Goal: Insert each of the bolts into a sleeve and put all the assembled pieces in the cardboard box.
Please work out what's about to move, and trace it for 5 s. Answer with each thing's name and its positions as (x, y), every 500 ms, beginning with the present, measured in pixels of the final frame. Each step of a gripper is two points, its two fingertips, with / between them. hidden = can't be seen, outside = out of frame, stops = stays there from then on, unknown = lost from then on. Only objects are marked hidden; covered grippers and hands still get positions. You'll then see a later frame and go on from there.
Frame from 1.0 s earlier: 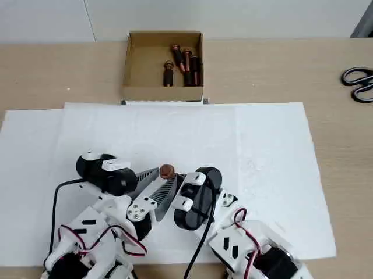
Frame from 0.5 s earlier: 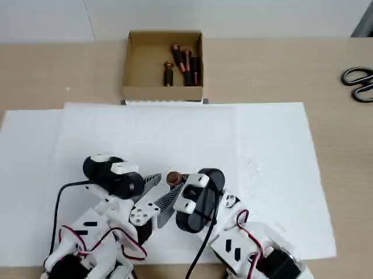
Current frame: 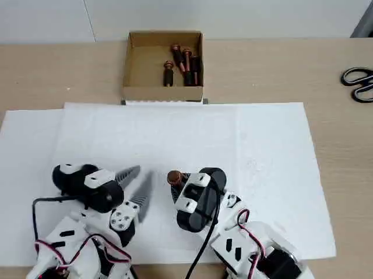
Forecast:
copper bolt: (175, 182) (196, 165) (213, 147) (196, 79) (183, 56) (178, 63) (177, 69) (177, 75) stops
black sleeve: (177, 185) (197, 169) (213, 151) hidden hidden hidden hidden hidden hidden hidden (177, 78)
copper bolt with black sleeve: (168, 74) (168, 74) (168, 74) (168, 74) (168, 74) (166, 75) (162, 75) (159, 75) stops
left gripper: (139, 167)/(152, 172) (105, 163)/(114, 164) stops
right gripper: (172, 186)/(183, 175) (192, 170)/(203, 162) (206, 151)/(219, 145) (191, 83)/(202, 78) (178, 61)/(189, 57) (173, 67)/(185, 62) (172, 71)/(185, 66) (170, 76)/(185, 70) (190, 82)/(206, 78) (221, 112)/(236, 110) (247, 150)/(261, 148)

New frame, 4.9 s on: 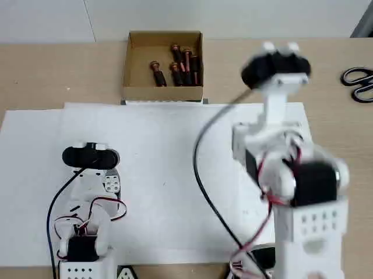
right gripper: (245, 143)/(261, 141) (250, 170)/(262, 170) (245, 177)/(254, 176) (244, 183)/(253, 182) stops

